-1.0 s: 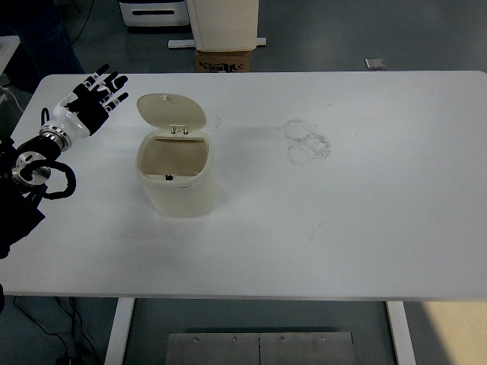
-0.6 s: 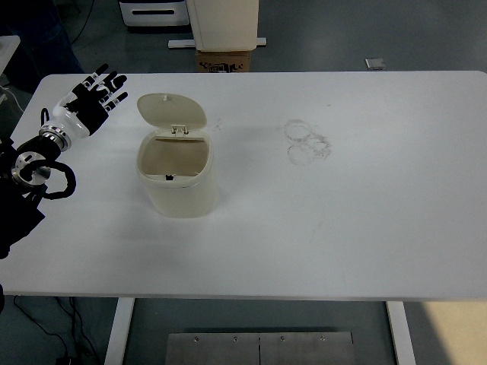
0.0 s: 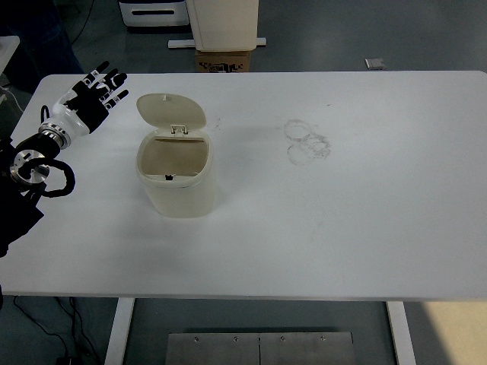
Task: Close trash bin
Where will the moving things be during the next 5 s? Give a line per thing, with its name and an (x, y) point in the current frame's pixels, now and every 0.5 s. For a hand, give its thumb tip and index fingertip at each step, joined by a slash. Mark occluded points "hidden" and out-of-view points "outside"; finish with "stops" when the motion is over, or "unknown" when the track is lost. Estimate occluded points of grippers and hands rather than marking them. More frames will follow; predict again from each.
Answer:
cream trash bin lid: (171, 112) (171, 112) (171, 112) (171, 112) (171, 112) (171, 112) (171, 113) (171, 114) (170, 123) (171, 136) (173, 149)
black and white robot hand: (125, 75)/(127, 91) (120, 45)/(124, 59) (129, 45)/(129, 45) (143, 67)/(137, 54) (135, 97)/(141, 68) (135, 122)/(160, 75) (149, 135)/(183, 79) (150, 143)/(190, 86) (149, 160)/(192, 104) (151, 181)/(197, 126) (154, 201)/(200, 149)

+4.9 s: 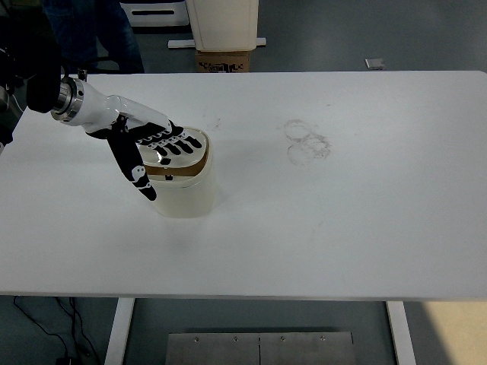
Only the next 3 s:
black and white robot hand: (154, 199)/(201, 147) (150, 208)/(196, 157) (147, 202)/(192, 150) (161, 134)/(193, 78) (160, 64)/(161, 27) (133, 50)/(129, 44) (114, 55)/(118, 65)

